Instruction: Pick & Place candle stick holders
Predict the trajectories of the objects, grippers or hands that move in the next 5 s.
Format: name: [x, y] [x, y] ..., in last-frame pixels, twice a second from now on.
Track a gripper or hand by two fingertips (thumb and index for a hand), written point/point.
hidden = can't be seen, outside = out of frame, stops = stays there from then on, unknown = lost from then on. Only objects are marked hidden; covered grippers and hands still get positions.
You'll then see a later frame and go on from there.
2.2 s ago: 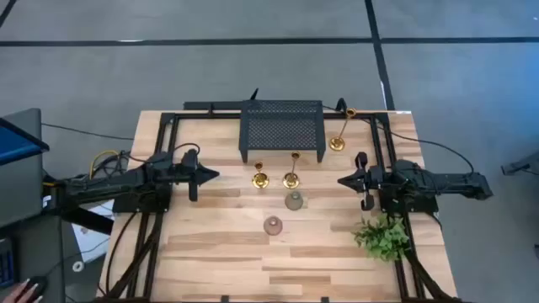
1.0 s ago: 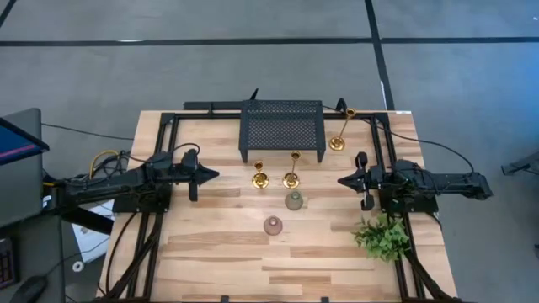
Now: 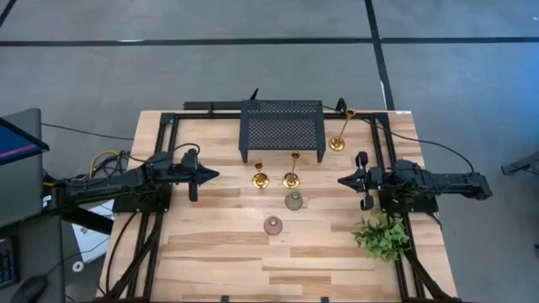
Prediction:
robot's right gripper: [338, 180]/[338, 180] [338, 180]/[338, 180] [338, 180]/[338, 180] [338, 180]/[338, 180] [338, 180]/[338, 180] [345, 153]/[345, 153] [346, 147]/[346, 147] [348, 136]/[349, 136] [344, 131]/[353, 125] [341, 126]/[349, 121] [341, 122]/[348, 118]

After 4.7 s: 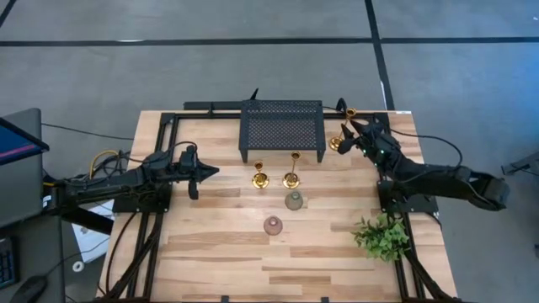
tall gold candlestick holder: [342, 131] [343, 130] [347, 126] [351, 116] [334, 98] [312, 94] [306, 93] stops
robot's right gripper: [341, 124]/[348, 120] [341, 119]/[345, 117] [344, 118]/[344, 117] [351, 101]/[351, 101] [329, 85]/[329, 85] [306, 82]/[306, 82] [303, 80]/[303, 80] [303, 80]/[303, 80] [302, 83]/[305, 79] [311, 90]/[319, 81] [347, 111]/[349, 108]

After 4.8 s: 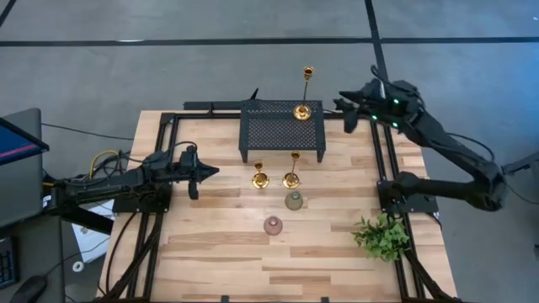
robot's left gripper: [220, 170]/[220, 170] [220, 171]/[220, 171] [229, 177]/[229, 177] [245, 183]/[245, 183] [248, 179]/[248, 179] [250, 173]/[251, 179] [256, 170]/[258, 182] [258, 167]/[261, 180] [260, 167]/[263, 178] [261, 170]/[262, 174] [262, 172]/[262, 172]
robot's right gripper: [335, 101]/[339, 94] [349, 127]/[349, 127] [342, 144]/[342, 144] [339, 147]/[339, 147] stops

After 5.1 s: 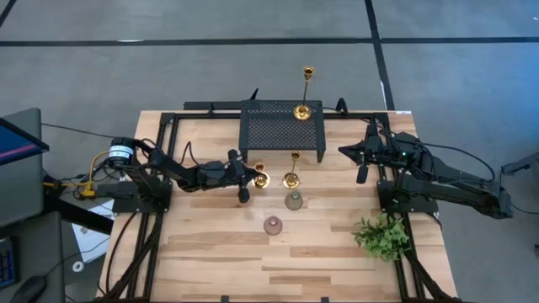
short gold candlestick holder: [261, 176] [251, 173] [242, 169] [259, 139] [277, 118] [284, 114] stops
robot's left gripper: [262, 172]/[262, 172] [251, 171]/[251, 172] [241, 163]/[241, 163] [258, 133]/[258, 133] [279, 112]/[279, 112] [284, 106]/[284, 107] [282, 107]/[283, 108] [282, 108]/[282, 108] [285, 110]/[285, 111] [283, 108]/[285, 111] [281, 105]/[286, 113]

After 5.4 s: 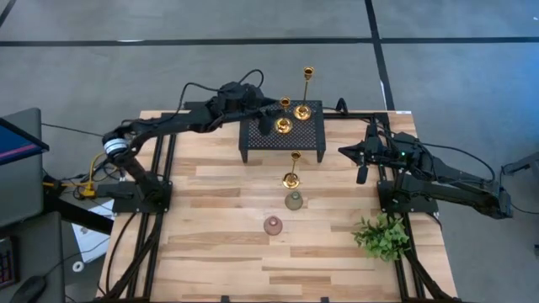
tall gold candlestick holder: [292, 171] [292, 171] [292, 171] [292, 171] [292, 171] [292, 171] [292, 171] [292, 171] [292, 172] [288, 172] [272, 158]
passer-by's hand: outside outside outside outside outside outside outside [208, 50]/[201, 56] [304, 40]/[296, 44] [400, 34]/[392, 37] outside
robot's left gripper: [276, 101]/[281, 110] [260, 102]/[264, 110] [251, 123]/[251, 125] [256, 160]/[256, 160] [268, 171]/[268, 173] [276, 164]/[276, 174] [288, 160]/[288, 171] [295, 162]/[295, 173] [297, 164]/[296, 172] [296, 168]/[296, 169] [273, 152]/[273, 153]

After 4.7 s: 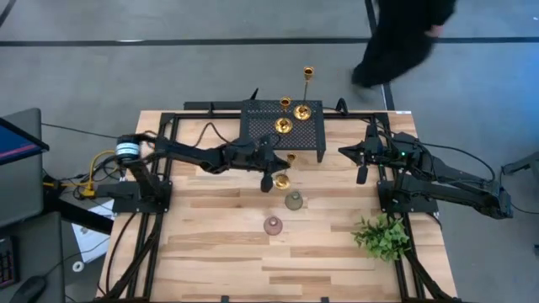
tall gold candlestick holder: [285, 173] [263, 148] [251, 121] [258, 99] [263, 92] stops
robot's left gripper: [290, 165]/[290, 165] [261, 145]/[261, 145] [246, 108]/[246, 108] [259, 85]/[259, 86] [264, 82]/[264, 82] [266, 82]/[266, 82] [266, 82]/[267, 83] [264, 81]/[268, 85] [253, 82]/[257, 88] [241, 115]/[241, 115] [241, 173]/[241, 173]

